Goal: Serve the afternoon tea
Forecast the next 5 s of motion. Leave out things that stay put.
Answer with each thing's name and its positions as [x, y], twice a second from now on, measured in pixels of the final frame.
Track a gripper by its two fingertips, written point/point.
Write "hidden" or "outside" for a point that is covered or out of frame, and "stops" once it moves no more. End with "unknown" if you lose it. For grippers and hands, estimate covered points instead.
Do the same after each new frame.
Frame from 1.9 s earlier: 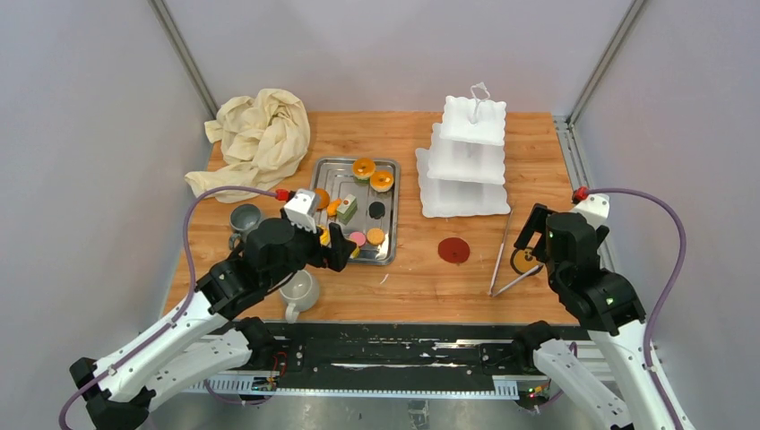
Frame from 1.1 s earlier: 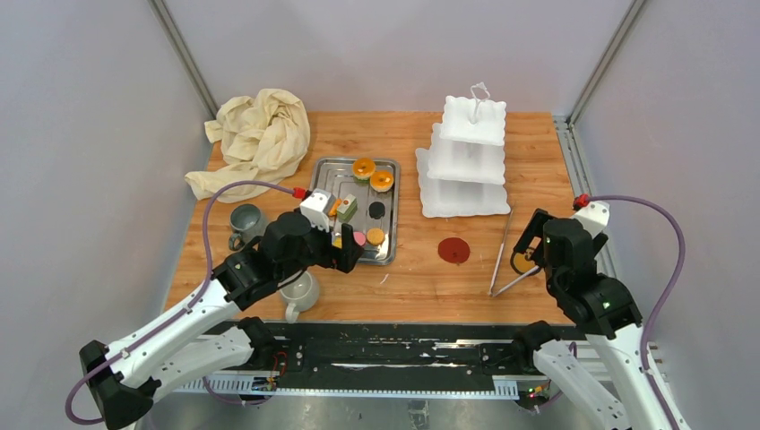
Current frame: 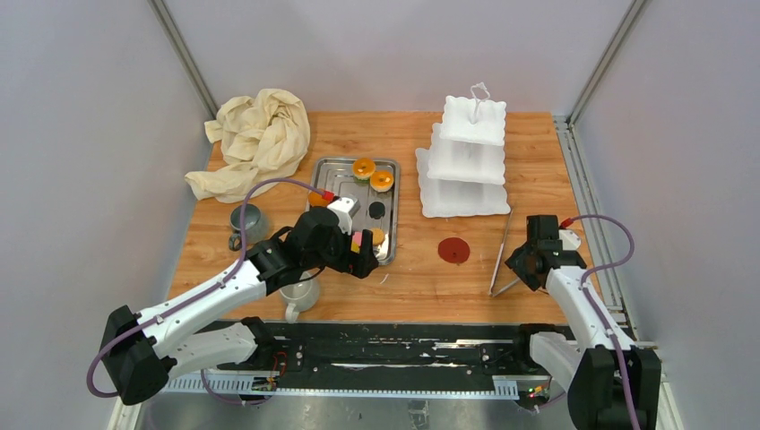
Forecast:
metal tongs: [512, 264] [513, 264] [518, 254] [524, 240] [535, 209] [531, 197] [530, 194] stops
robot's left gripper: [348, 251]/[378, 263] [351, 252]/[380, 264] [356, 246]/[384, 260] [354, 233]/[382, 247] [355, 236]/[384, 248] [346, 233]/[375, 244] [347, 233]/[378, 244] [357, 234]/[386, 245] [362, 235]/[390, 246] stops
robot's right gripper: [514, 267]/[525, 278] [518, 274]/[522, 279] [531, 272]/[531, 272] [538, 267]/[538, 268] [562, 211]/[562, 211] [547, 195]/[549, 196] [533, 192]/[558, 200] [519, 195]/[545, 202] stops

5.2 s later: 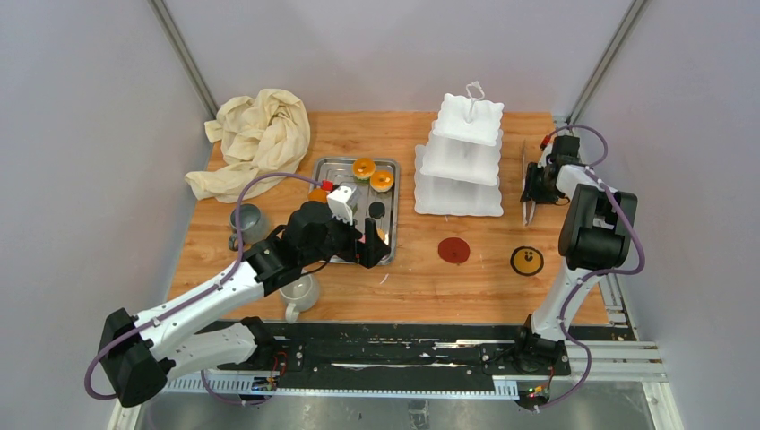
metal tongs: [528, 186] [527, 185] [525, 185] [525, 185] [527, 185] [542, 191] [512, 219] [479, 262] [440, 282] [406, 265] [399, 264]
robot's left gripper: [363, 236]/[390, 248] [362, 235]/[390, 248] [362, 236]/[390, 249] [359, 236]/[387, 249] [357, 234]/[386, 247] [336, 207]/[369, 217] [286, 213]/[322, 207] [287, 214]/[322, 209] [272, 212]/[309, 206] [268, 219]/[306, 214] [271, 219]/[309, 217]
robot's right gripper: [523, 200]/[533, 202] [515, 199]/[544, 204] [514, 191]/[544, 196] [511, 184]/[540, 188] [522, 186]/[524, 186] [539, 188]/[540, 189] [502, 229]/[503, 229] [478, 267]/[480, 266] [433, 282]/[435, 281] [399, 271]/[404, 265] [393, 271]/[399, 264]

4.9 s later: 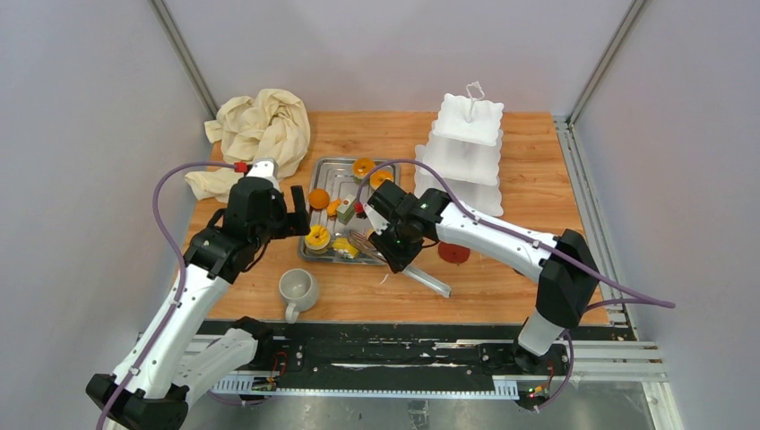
metal tongs: [399, 264] [397, 265] [395, 266] [393, 267] [393, 265] [392, 266] [389, 265] [389, 264] [417, 239] [452, 207] [488, 174]
yellow roll cake: [346, 247] [346, 246] [346, 246] [346, 245] [345, 243] [345, 245] [344, 246] [345, 246] [375, 210] [414, 162] [452, 115]
robot's right gripper: [394, 271]/[399, 264] [392, 272]/[400, 264] [390, 273]/[399, 264] [386, 274]/[395, 264] [387, 271]/[397, 261] [387, 272]/[397, 262] [383, 274]/[393, 263] [385, 272]/[392, 264] [402, 243]/[411, 235] [457, 191]/[469, 186] [482, 171]/[495, 167]

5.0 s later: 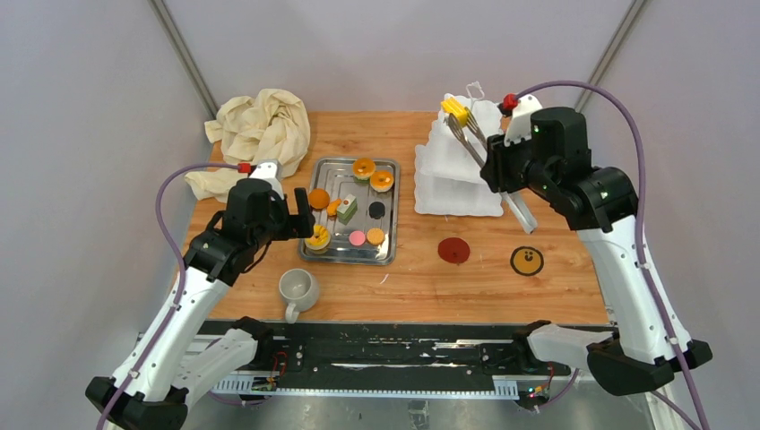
metal tongs: [490, 172] [498, 163] [506, 154] [512, 147] [513, 145] [523, 167] [479, 215] [433, 236] [408, 212] [401, 204] [397, 200]
yellow roll cake: [455, 112] [465, 109] [475, 107] stops
robot's right gripper: [484, 171]/[497, 167] [527, 165]/[541, 164] [508, 144]/[520, 143] [501, 146]/[512, 146] [498, 146]/[518, 146] [513, 159]/[528, 157] [482, 225]/[488, 222] [421, 239]/[426, 237] [400, 212]/[412, 209] [391, 198]/[406, 194] [392, 204]/[408, 198]

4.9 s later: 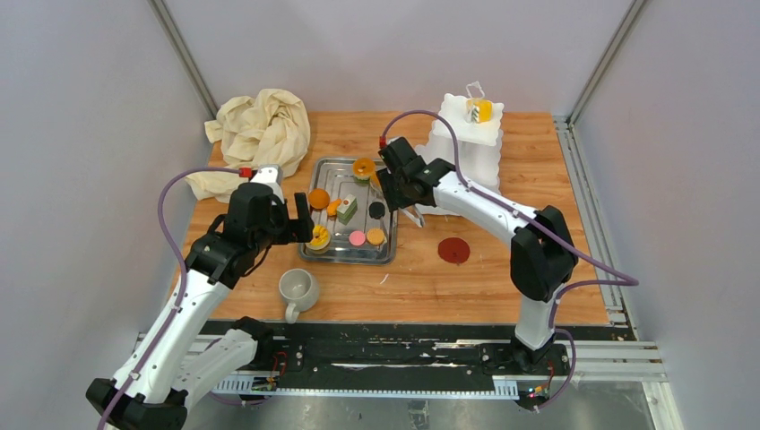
metal tongs: [398, 200] [395, 202] [397, 205] [402, 216] [412, 209] [446, 200] [456, 235] [454, 237] [451, 229] [452, 220] [452, 212]
orange tart with cream base: [381, 181] [381, 181] [379, 181] [377, 190] [381, 176] [415, 155] [428, 197] [432, 202] [434, 194] [440, 183] [442, 180]
robot's right gripper: [392, 204]/[408, 198] [390, 205]/[406, 199] [393, 206]/[403, 202] [397, 215]/[407, 211] [402, 209]/[412, 204] [442, 195]/[454, 192] [449, 230]/[460, 227] [450, 237]/[461, 236] [445, 224]/[457, 223] [447, 211]/[458, 212] [442, 208]/[459, 209]

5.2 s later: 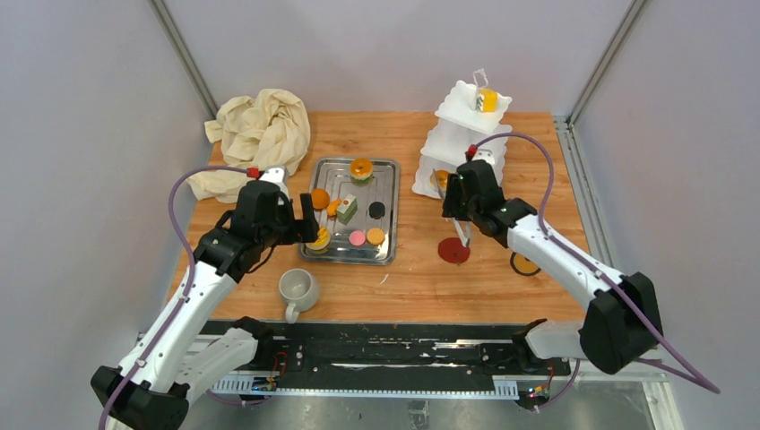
metal tongs: [452, 210] [426, 228] [408, 218] [389, 207] [385, 203] [388, 204] [401, 212] [437, 226] [483, 228] stops
orange tart with green base: [361, 169] [361, 169] [361, 169] [361, 169] [359, 167] [361, 171] [369, 180] [406, 186] [463, 184] [475, 189] [475, 183]
robot's right gripper: [446, 205]/[463, 206] [419, 227]/[430, 225] [388, 209]/[401, 205] [383, 208]/[397, 204] [378, 202]/[390, 199] [382, 204]/[391, 201] [394, 211]/[403, 208] [425, 231]/[435, 229] [480, 226]/[490, 227] [482, 229]/[492, 230] [482, 221]/[491, 223]

